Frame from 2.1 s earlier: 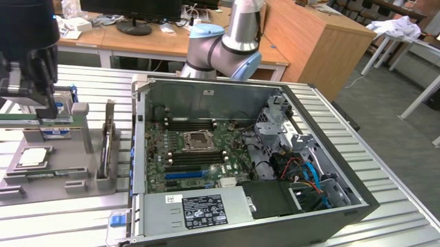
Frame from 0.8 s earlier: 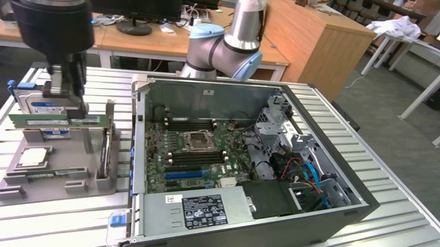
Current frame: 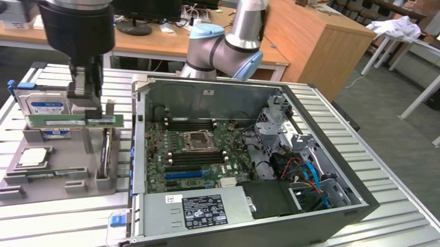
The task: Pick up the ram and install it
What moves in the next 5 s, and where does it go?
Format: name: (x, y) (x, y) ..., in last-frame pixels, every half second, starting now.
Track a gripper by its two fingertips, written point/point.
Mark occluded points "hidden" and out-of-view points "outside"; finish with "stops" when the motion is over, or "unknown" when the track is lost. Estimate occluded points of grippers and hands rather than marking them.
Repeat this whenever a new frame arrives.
green RAM stick: (76, 121) (87, 121) (97, 121) (109, 122) (121, 122) (133, 122) (144, 122) (151, 122) (159, 122) (167, 122) (174, 122)
gripper: (94, 115)/(94, 116) (103, 115)/(103, 116) (113, 116)/(112, 116) (123, 116)/(123, 116) (135, 116)/(135, 117) (147, 116)/(147, 117) (159, 116)/(159, 117) (171, 117)/(171, 117) (181, 117)/(181, 117) (189, 117)/(189, 118) (190, 117)/(190, 118)

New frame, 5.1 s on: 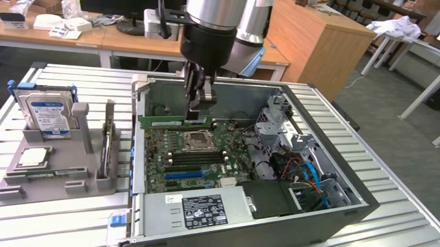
green RAM stick: (176, 122) (177, 122) (179, 122) (182, 122) (187, 122) (193, 122) (200, 122) (207, 123) stops
gripper: (190, 117)/(190, 118) (191, 117)/(191, 118) (191, 117)/(191, 118) (195, 117)/(195, 118) (201, 117)/(201, 118) (207, 117)/(207, 118) (214, 118)/(214, 118) (221, 118)/(221, 118) stops

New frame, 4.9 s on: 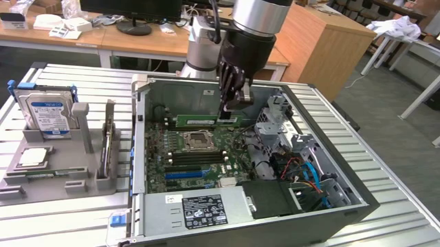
green RAM stick: (209, 121) (209, 119) (208, 117) (207, 115) (207, 113) (207, 112) (206, 111) (205, 110) (207, 110) (210, 110) (210, 110)
gripper: (222, 117)/(223, 117) (222, 115)/(222, 115) (221, 112)/(221, 113) (220, 111)/(220, 111) (219, 109)/(219, 110) (219, 108)/(219, 108) (218, 107)/(218, 107) (218, 106)/(218, 106) (219, 106)/(219, 106) (222, 106)/(222, 106) (223, 106)/(223, 106)

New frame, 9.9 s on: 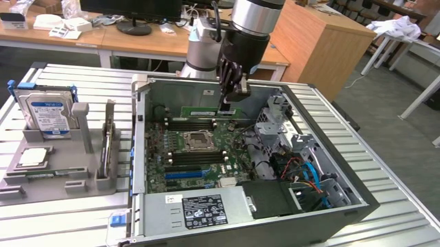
green RAM stick: (211, 113) (210, 115) (209, 117) (209, 120) (208, 122) (207, 124) (207, 127) (206, 129) (206, 130) (206, 132) (205, 134)
gripper: (223, 109)/(223, 109) (222, 110)/(222, 111) (221, 113)/(221, 114) (220, 116)/(221, 116) (220, 118)/(220, 119) (219, 121)/(219, 121) (218, 123)/(219, 123) (218, 125)/(218, 125) (217, 127)/(217, 127) (217, 128)/(217, 129) (216, 130)/(216, 131)

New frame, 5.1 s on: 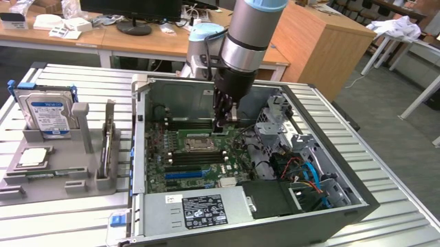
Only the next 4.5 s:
green RAM stick: (205, 134) (204, 136) (204, 137) (204, 138) (205, 139) (205, 140) (205, 141) (205, 141) stops
gripper: (216, 131)/(216, 131) (216, 132)/(216, 133) (215, 133)/(215, 134) (216, 134)/(216, 135) (216, 135)/(216, 136) (216, 136)/(216, 137) (216, 137)/(217, 138) stops

